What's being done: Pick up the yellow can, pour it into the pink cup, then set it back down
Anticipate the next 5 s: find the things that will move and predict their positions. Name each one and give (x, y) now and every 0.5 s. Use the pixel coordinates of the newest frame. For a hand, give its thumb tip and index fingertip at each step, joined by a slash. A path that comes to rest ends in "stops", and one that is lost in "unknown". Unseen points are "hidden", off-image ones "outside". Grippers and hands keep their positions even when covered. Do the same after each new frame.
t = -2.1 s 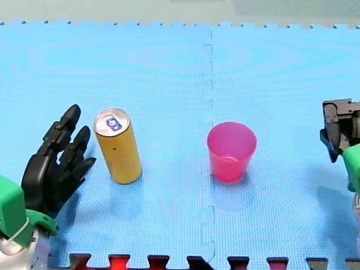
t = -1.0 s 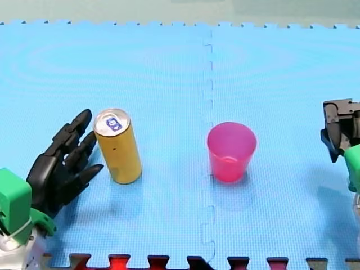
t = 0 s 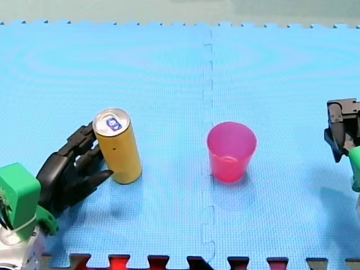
yellow can: (119, 147) (119, 147) (119, 147) (119, 147) (119, 147) (119, 147) (120, 147) (120, 142) (122, 125) (130, 102) (152, 83)
left robot hand: (112, 172)/(103, 118) (113, 171)/(104, 113) (118, 169)/(108, 106) (125, 165)/(115, 100) (129, 164)/(120, 100) (132, 162)/(124, 102) (137, 158)/(129, 109) (136, 150)/(123, 114) (139, 135)/(127, 95) (149, 115)/(135, 72) (172, 99)/(156, 53)
right robot hand: (337, 161)/(341, 147) (339, 161)/(342, 147) (339, 161)/(343, 147) (340, 162)/(344, 148) (341, 164)/(344, 151) (341, 165)/(345, 151) (341, 165)/(345, 152) (341, 165)/(345, 152) (338, 165)/(341, 152) (333, 165)/(335, 152) (329, 165)/(331, 153)

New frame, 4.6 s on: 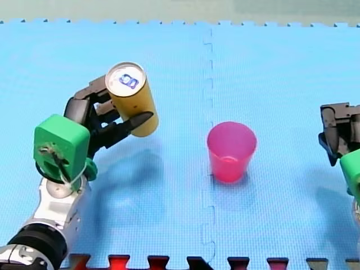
yellow can: (132, 100) (157, 78) (177, 63) (192, 67) (203, 72) (204, 79) (203, 85) (202, 87) stops
left robot hand: (152, 114)/(137, 71) (177, 96)/(161, 49) (198, 86)/(184, 33) (206, 93)/(204, 36) (210, 100)/(220, 41) (207, 105)/(224, 50) (204, 110)/(226, 58) (201, 112)/(226, 61) stops
right robot hand: (332, 165)/(335, 152) (328, 165)/(330, 153) (324, 166)/(326, 154) (321, 166)/(323, 154) (318, 166)/(320, 153) (318, 166)/(321, 152) (318, 165)/(322, 152) (319, 165)/(321, 151) (319, 165)/(321, 152) (319, 167)/(321, 154) (320, 168)/(322, 155)

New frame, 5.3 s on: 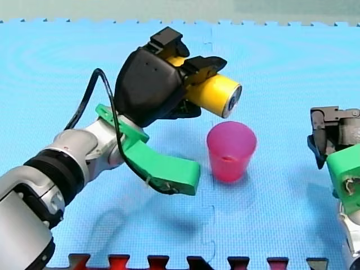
yellow can: (202, 87) (185, 78) (166, 69) (146, 76) (125, 83) (114, 99) (110, 122) (125, 141) (130, 145) (133, 148) (136, 150)
left robot hand: (200, 113)/(226, 62) (193, 104)/(203, 49) (185, 94)/(174, 38) (163, 94)/(145, 50) (141, 95)/(116, 62) (130, 108)/(102, 79) (126, 131)/(101, 98) (140, 151)/(123, 113) (145, 155)/(128, 116) (149, 159)/(131, 119) (153, 165)/(133, 122)
right robot hand: (320, 168)/(322, 155) (320, 168)/(322, 154) (318, 168)/(322, 154) (319, 168)/(323, 154) (321, 168)/(324, 154) (322, 167)/(325, 153) (324, 168)/(327, 154) (326, 168)/(329, 155) (328, 169)/(331, 156) (330, 169)/(333, 156) (332, 169)/(335, 156)

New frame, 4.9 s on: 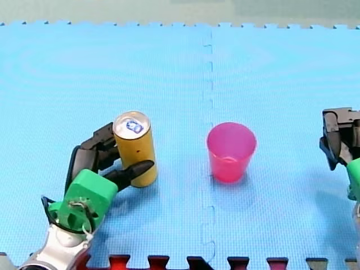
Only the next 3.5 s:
left robot hand: (153, 163)/(134, 121) (153, 179)/(124, 124) (153, 186)/(113, 127) (144, 173)/(106, 116) (134, 159)/(101, 102) (113, 172)/(86, 112) (105, 190)/(93, 123) (101, 191)/(93, 125)
right robot hand: (332, 169)/(335, 156) (332, 168)/(336, 155) (332, 167)/(336, 154) (334, 167)/(338, 154) (336, 167)/(340, 154) stops

